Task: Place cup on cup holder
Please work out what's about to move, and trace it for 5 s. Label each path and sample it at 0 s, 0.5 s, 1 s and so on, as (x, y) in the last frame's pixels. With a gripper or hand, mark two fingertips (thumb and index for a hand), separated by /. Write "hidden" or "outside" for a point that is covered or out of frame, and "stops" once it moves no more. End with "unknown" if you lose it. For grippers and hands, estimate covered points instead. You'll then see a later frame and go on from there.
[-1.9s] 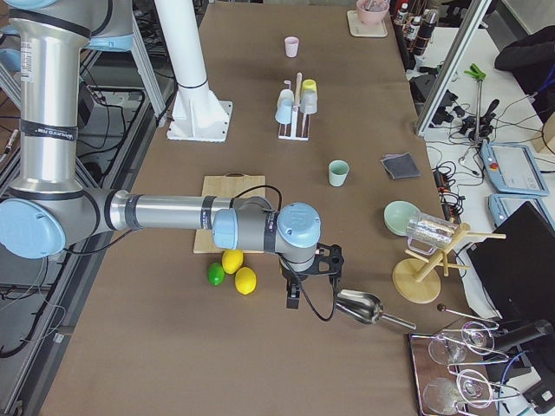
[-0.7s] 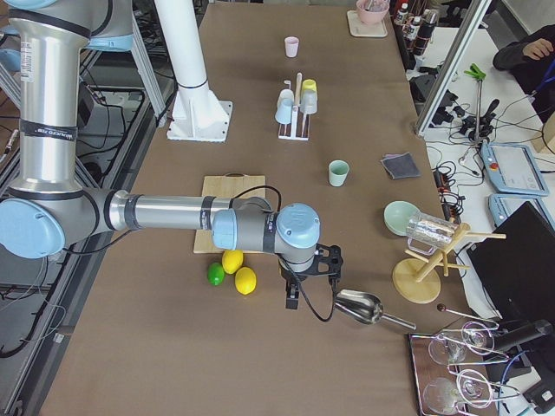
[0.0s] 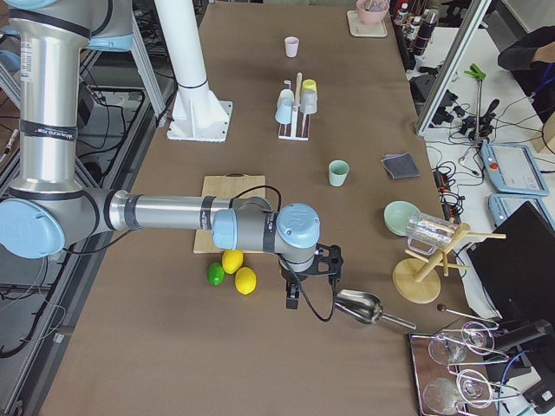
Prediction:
robot's left gripper: outside outside outside outside outside/(296, 8) (303, 9)/(297, 18) (304, 20)/(296, 28) (308, 28)/(299, 35) (307, 33)/(297, 39) (303, 37)/(294, 43) (299, 42)/(289, 47)
robot's right gripper: (295, 269)/(293, 301) (296, 269)/(293, 301) (296, 269)/(293, 301) (295, 269)/(293, 300) (309, 247)/(311, 277) (331, 212)/(333, 238) (339, 191)/(341, 215) (344, 166)/(347, 188) (361, 152)/(364, 172) (372, 152)/(378, 170) (369, 154)/(377, 171)

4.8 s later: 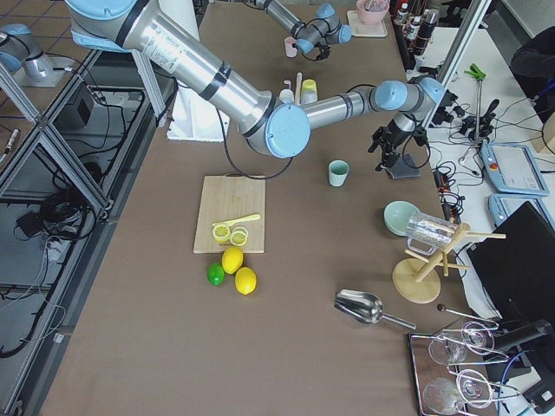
mint green cup: (338, 172) (338, 172) (338, 172) (338, 172) (338, 172) (338, 172) (337, 172) (340, 171) (344, 168) (355, 151) (368, 130)
robot's left gripper: (301, 40)/(291, 46) (297, 44)/(287, 49) (296, 43)/(285, 48) (294, 42)/(284, 47) (293, 42)/(283, 47) (293, 41)/(285, 45) (300, 40)/(292, 44) (299, 48)/(292, 52) (302, 53)/(294, 55) (298, 54)/(288, 56) (295, 51)/(285, 54)
robot's right gripper: (369, 153)/(376, 170) (367, 157)/(375, 173) (358, 159)/(366, 175) (346, 162)/(354, 177) (339, 166)/(347, 181) (335, 169)/(343, 184) (332, 170)/(340, 185) (331, 173)/(338, 186) (337, 170)/(343, 182) (351, 152)/(359, 164) (367, 134)/(375, 146)

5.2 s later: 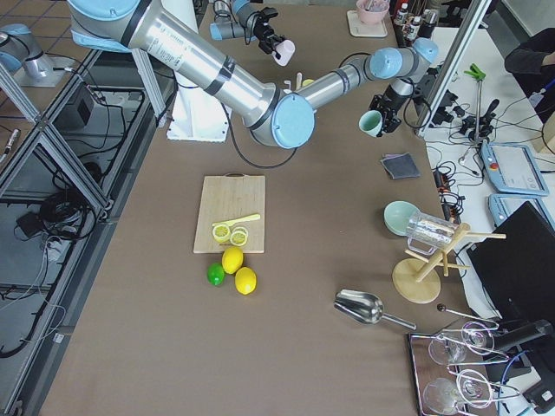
mint green cup: (372, 123) (372, 116) (371, 110) hidden hidden (331, 86) (327, 87) (320, 89) (317, 92) (315, 95) (315, 97)
pink cup: (284, 53) (282, 52) (281, 52) (286, 53) (288, 59) (290, 66) (290, 71) (290, 74) (288, 81) (287, 88) (287, 88)
robot's left gripper: (291, 53)/(281, 57) (284, 55)/(275, 60) (288, 52)/(280, 58) (293, 54)/(285, 60) (296, 64)/(288, 69) (296, 67)/(289, 73) (296, 72)/(289, 78) (295, 75)/(288, 80) (295, 74)/(285, 81) (297, 65)/(286, 72) (299, 54)/(288, 62)
robot's right gripper: (369, 126)/(377, 138) (371, 112)/(380, 124) (375, 103)/(384, 116) (369, 98)/(380, 111) (359, 87)/(371, 98) (338, 76)/(350, 87) (319, 74)/(331, 85) (316, 78)/(328, 88) (317, 82)/(328, 92) (315, 84)/(326, 94) (314, 87)/(326, 97)

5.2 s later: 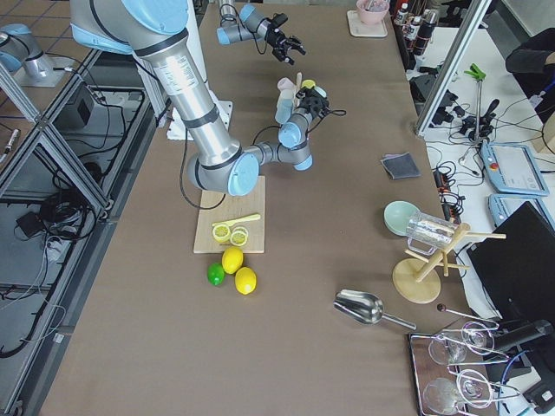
mint green cup: (315, 98) (311, 107) (310, 109) stops
hand on the left: (553, 55)/(553, 61) (553, 54)/(553, 59) (553, 53)/(553, 59) (553, 52)/(553, 58) (553, 51)/(553, 59) (553, 53)/(553, 63) (553, 52)/(553, 61) (553, 53)/(553, 60) (552, 60)/(549, 67) (550, 66)/(545, 74) (545, 72)/(538, 80)
robot's left gripper: (303, 53)/(292, 63) (320, 48)/(311, 57) (322, 26)/(319, 34) (316, 5)/(319, 14) outside outside outside outside stops
robot's right gripper: (314, 87)/(326, 97) (311, 87)/(326, 100) (316, 87)/(333, 101) (351, 88)/(368, 103) (382, 88)/(397, 106) (382, 121)/(390, 141) (359, 156)/(360, 175) (320, 184)/(320, 204) (301, 222)/(306, 245) (300, 257)/(303, 287) (292, 278)/(292, 310)

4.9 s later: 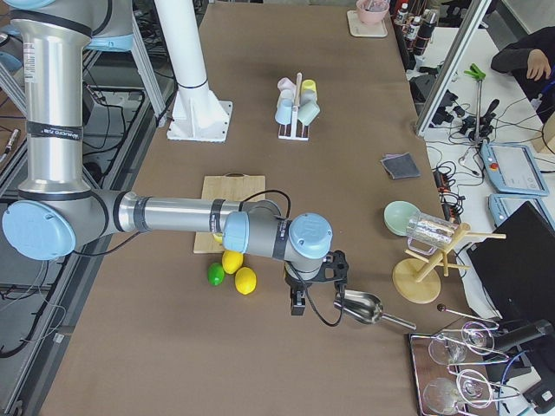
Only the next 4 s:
hand on the left: (549, 71)/(541, 79) (533, 76)/(526, 84) (516, 80)/(512, 88) (505, 83)/(501, 92) stops
robot's right gripper: (294, 276)/(294, 308) (290, 281)/(289, 313) (290, 281)/(289, 314) (289, 282)/(288, 314) stops

